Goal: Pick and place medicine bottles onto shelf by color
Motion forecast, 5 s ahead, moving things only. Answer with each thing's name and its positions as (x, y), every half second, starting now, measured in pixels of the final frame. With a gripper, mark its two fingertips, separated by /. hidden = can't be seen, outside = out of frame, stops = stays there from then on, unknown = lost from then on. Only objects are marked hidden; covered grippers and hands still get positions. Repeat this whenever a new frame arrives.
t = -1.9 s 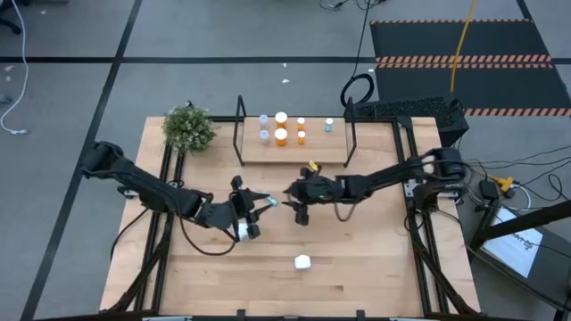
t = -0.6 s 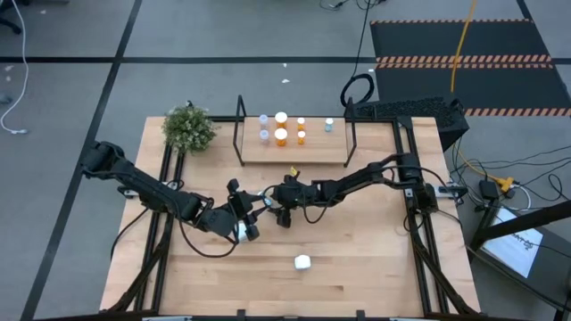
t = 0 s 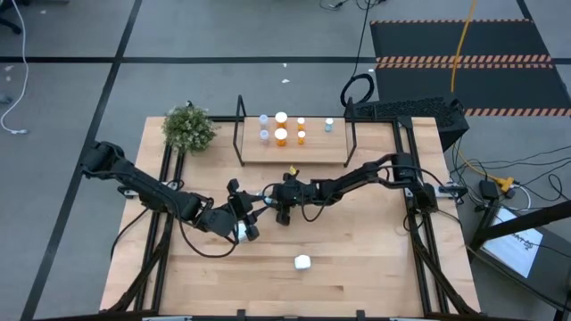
blue medicine bottle with white cap: (266, 199) (269, 197) (294, 182) (315, 176) (314, 184) (310, 191) (308, 194) (308, 194) (299, 192) (297, 183) (299, 184)
robot's left gripper: (266, 198)/(270, 206) (266, 200)/(270, 208) (272, 202)/(275, 212) (287, 186)/(288, 197) (308, 183)/(310, 203) (313, 188)/(315, 203) (314, 192)/(315, 202) (314, 192)/(315, 200) (304, 187)/(305, 195) (300, 181)/(301, 187) (304, 183)/(305, 189)
robot's right gripper: (268, 204)/(269, 198) (273, 201)/(274, 195) (298, 188)/(298, 182) (320, 181)/(320, 174) (320, 191)/(319, 183) (311, 198)/(309, 190) (311, 198)/(310, 191) (310, 199)/(309, 191) (311, 193)/(312, 180) (308, 189)/(310, 175) (299, 191)/(302, 176)

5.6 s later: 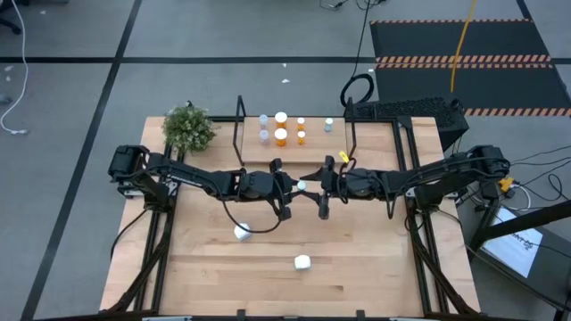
blue medicine bottle with white cap: (301, 186) (301, 186) (301, 186) (309, 169) (314, 154) (311, 161) (308, 170) stops
robot's left gripper: (303, 184)/(305, 191) (303, 184)/(305, 191) (303, 183)/(305, 193) (295, 180)/(299, 200) (289, 176)/(294, 194) (299, 167)/(306, 187) (304, 166)/(310, 181) (308, 171)/(311, 182) stops
robot's right gripper: (297, 190)/(299, 179) (298, 189)/(299, 181) (298, 189)/(299, 181) (303, 182)/(305, 174) (314, 144)/(316, 137) (307, 165)/(307, 158) (306, 173)/(305, 165) stops

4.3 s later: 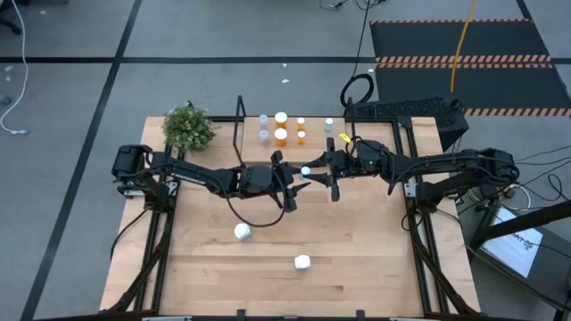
blue medicine bottle with white cap: (304, 173) (304, 173) (304, 173) (305, 175) (304, 177) (304, 180) (306, 186) (307, 192) (309, 193) stops
robot's right gripper: (303, 174)/(302, 167) (303, 174)/(302, 167) (303, 175)/(302, 167) (304, 178)/(303, 168) (306, 182)/(306, 169) (306, 181)/(306, 169) (308, 183)/(308, 172) (312, 193)/(312, 183) (306, 196)/(306, 186) stops

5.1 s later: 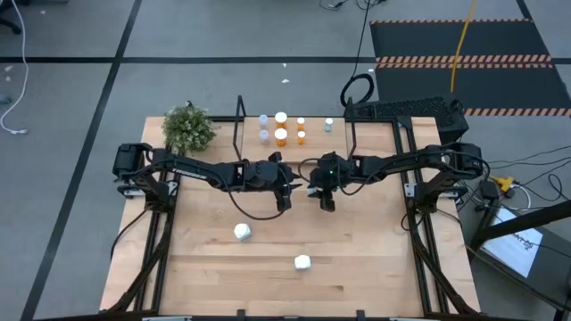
blue medicine bottle with white cap: (312, 191) (313, 188) (314, 185) (326, 173) (331, 173) (334, 183) (341, 186) (345, 187) (343, 187) (346, 185) (345, 181)
robot's left gripper: (300, 177)/(302, 184) (300, 177)/(302, 184) (300, 177)/(302, 184) (302, 183)/(303, 190) (315, 187)/(317, 200) (333, 182)/(337, 203) (342, 176)/(346, 196) (347, 176)/(349, 196) (348, 183)/(348, 195) (345, 176)/(346, 193) (346, 179)/(346, 188)
robot's right gripper: (308, 195)/(308, 188) (310, 192)/(310, 181) (311, 186)/(311, 181) (323, 174)/(323, 169) (336, 175)/(335, 168) (341, 184)/(340, 176) (359, 187)/(357, 179) (350, 191)/(349, 183) (349, 191)/(349, 182) (354, 188)/(353, 180) (352, 187)/(351, 178)

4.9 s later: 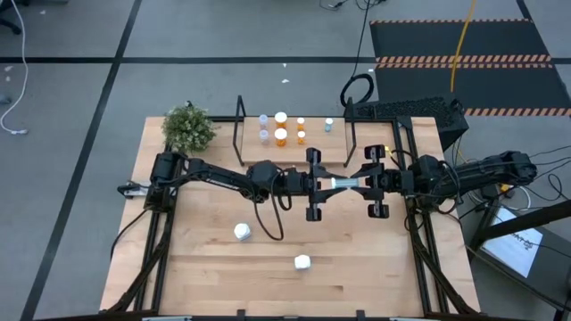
blue medicine bottle with white cap: (344, 183) (346, 175) (335, 169) (313, 173) (310, 180) (312, 179) (314, 177) (317, 177) (321, 178) (325, 178) (333, 175)
robot's left gripper: (346, 179)/(346, 188) (347, 175)/(347, 184) (341, 161)/(341, 169) (311, 171)/(311, 178) (311, 180)/(310, 187) (311, 179)/(310, 186) (310, 171)/(311, 184) (319, 168)/(321, 184) (326, 172)/(328, 186) (336, 176)/(337, 190) (319, 162)/(322, 176)
robot's right gripper: (352, 187)/(351, 178) (351, 187)/(350, 174) (348, 179)/(348, 159) (325, 186)/(327, 168) (309, 189)/(310, 174) (309, 187)/(309, 181) (314, 183)/(314, 177) (318, 181)/(318, 175) (322, 184)/(321, 177) (322, 184)/(322, 177) (333, 180)/(332, 173)

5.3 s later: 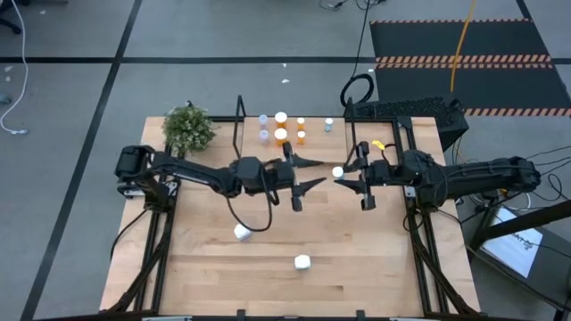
blue medicine bottle with white cap: (338, 174) (329, 175) (324, 174) (323, 171) (323, 167) (322, 166) (321, 167) (320, 169) (321, 168) (324, 160) (330, 146)
robot's left gripper: (324, 165)/(327, 180) (328, 168)/(329, 183) (328, 168)/(329, 182) (329, 171)/(329, 179) (327, 168)/(328, 175) (324, 162)/(325, 169) (321, 166)/(322, 173) (322, 167)/(322, 174) (321, 168)/(322, 175) (310, 153)/(315, 170) (308, 155)/(312, 170)
robot's right gripper: (334, 179)/(334, 172) (323, 181)/(323, 173) (321, 181)/(320, 174) (321, 181)/(320, 174) (321, 182)/(321, 170) (330, 173)/(333, 158) (322, 177)/(324, 162) (317, 176)/(318, 163) (317, 173)/(319, 165) (320, 164)/(321, 156) (326, 147)/(329, 141)

